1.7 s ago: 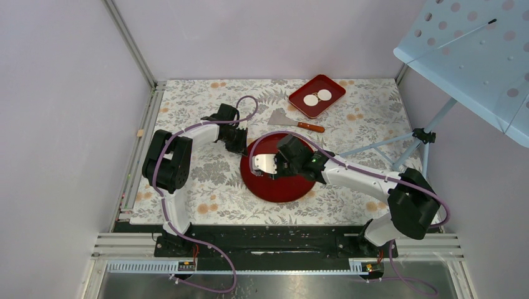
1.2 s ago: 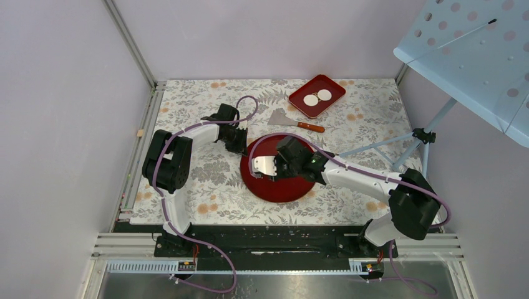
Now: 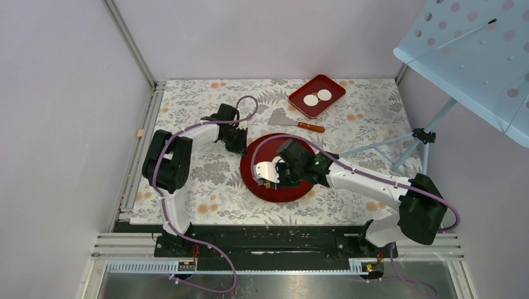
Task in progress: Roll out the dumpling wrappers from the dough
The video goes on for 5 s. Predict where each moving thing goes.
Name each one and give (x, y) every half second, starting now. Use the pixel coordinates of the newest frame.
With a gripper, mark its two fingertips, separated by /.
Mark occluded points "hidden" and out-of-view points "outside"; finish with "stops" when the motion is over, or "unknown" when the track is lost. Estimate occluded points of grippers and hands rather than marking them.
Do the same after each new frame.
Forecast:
wooden dough roller: (274, 176) (274, 159) hidden hidden hidden hidden hidden hidden hidden (278, 178) (283, 167)
robot's right gripper: (282, 184)/(281, 177) (279, 170)/(281, 163) (280, 168)/(280, 160) (278, 165)/(278, 158) (282, 170)/(281, 163) (283, 173)/(282, 165) (284, 174)/(283, 167) (284, 177)/(283, 169) (285, 180)/(283, 172) (285, 188)/(284, 181) (277, 144)/(282, 140)

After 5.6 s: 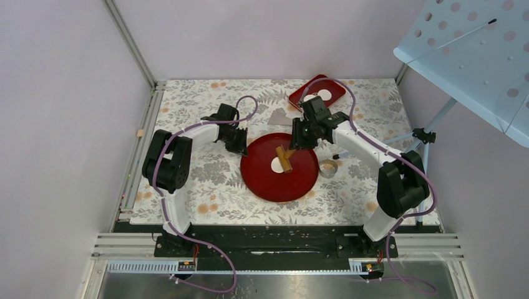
wooden dough roller: (290, 154) (289, 154) (276, 159) (270, 165) (277, 149) (290, 152) (289, 153) (283, 153) (275, 159) (274, 166) (286, 159)
robot's right gripper: (290, 148)/(296, 148) (290, 149)/(296, 149) (278, 154)/(284, 154) (272, 157)/(277, 157) (281, 138)/(286, 137) (289, 146)/(295, 145) (290, 148)/(295, 147) (282, 147)/(287, 146) (272, 155)/(277, 153) (272, 166)/(277, 163) (285, 154)/(291, 152)

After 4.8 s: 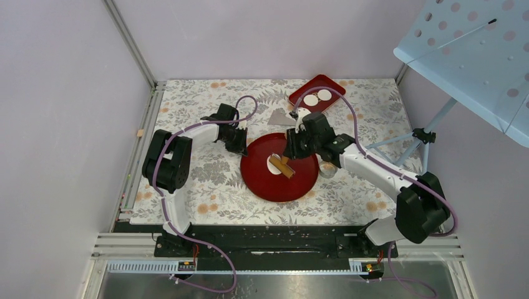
wooden dough roller: (286, 159) (286, 157) (283, 154) (280, 154) (277, 156) (274, 155) (274, 152) (274, 149) (274, 150) (273, 153) (271, 154)
robot's right gripper: (284, 153)/(289, 152) (284, 150)/(290, 149) (282, 147)/(288, 146) (278, 149)/(284, 148) (275, 150)/(281, 149) (271, 151)/(277, 150) (265, 156)/(270, 154) (269, 151)/(274, 149) (273, 147)/(278, 145) (272, 151)/(277, 149) (270, 153)/(275, 150)

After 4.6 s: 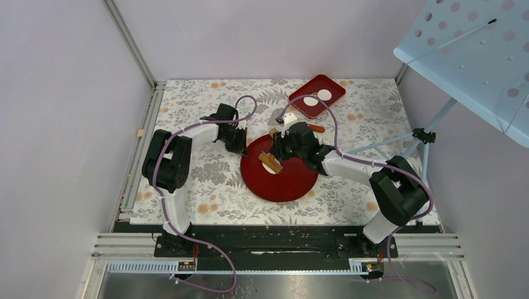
wooden dough roller: (273, 154) (270, 154) (270, 160) (271, 168) (267, 139) hidden hidden hidden hidden hidden hidden
robot's right gripper: (271, 152)/(277, 150) (269, 153)/(274, 151) (263, 158)/(268, 156) (268, 166)/(273, 163) (265, 139)/(269, 133) (268, 156)/(272, 150) (270, 162)/(273, 156) (265, 173)/(268, 167) (263, 163)/(266, 158) stops

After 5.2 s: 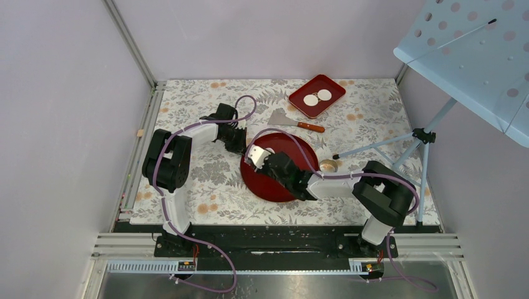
wooden dough roller: hidden hidden hidden hidden (274, 170) (267, 161) (265, 151) (282, 146) (288, 146) (288, 146) (278, 146)
robot's left gripper: (247, 155)/(247, 155) (247, 155)/(247, 155) (247, 155)/(247, 155) (246, 155)/(247, 155) (246, 155)/(247, 155) (246, 155)/(247, 155) (246, 155)/(247, 155) (246, 155)/(247, 155) (246, 155)/(247, 155) (239, 135)/(253, 139) (258, 135)/(261, 143)
robot's right gripper: (263, 163)/(266, 157) (261, 168)/(264, 162) (257, 175)/(259, 169) (253, 180)/(255, 173) (273, 172)/(276, 167) (263, 154)/(268, 153) (262, 143)/(268, 143) (278, 141)/(284, 140) (291, 146)/(297, 144) (284, 145)/(290, 142) (277, 143)/(280, 140)

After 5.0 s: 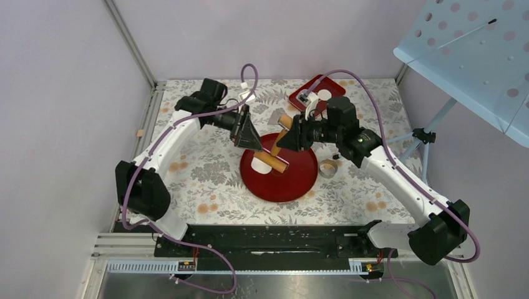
wooden dough roller: (277, 146) (278, 148) (279, 158) (276, 166) (273, 169) (272, 167) (274, 155) hidden hidden hidden hidden
robot's left gripper: (262, 141)/(264, 149) (267, 155)/(267, 156) (267, 163)/(267, 164) (264, 170)/(264, 170) (261, 174)/(261, 174) (256, 155)/(259, 165) (230, 137)/(244, 139) (239, 147)/(253, 148) (247, 150)/(249, 150) stops
robot's right gripper: (277, 143)/(281, 140) (278, 145)/(280, 143) (279, 155)/(283, 147) (283, 168)/(285, 158) (279, 170)/(279, 167) (276, 163)/(277, 159) (274, 160)/(275, 153) (269, 156)/(269, 148) (269, 157)/(268, 150) (277, 165)/(275, 158) (279, 169)/(277, 162)

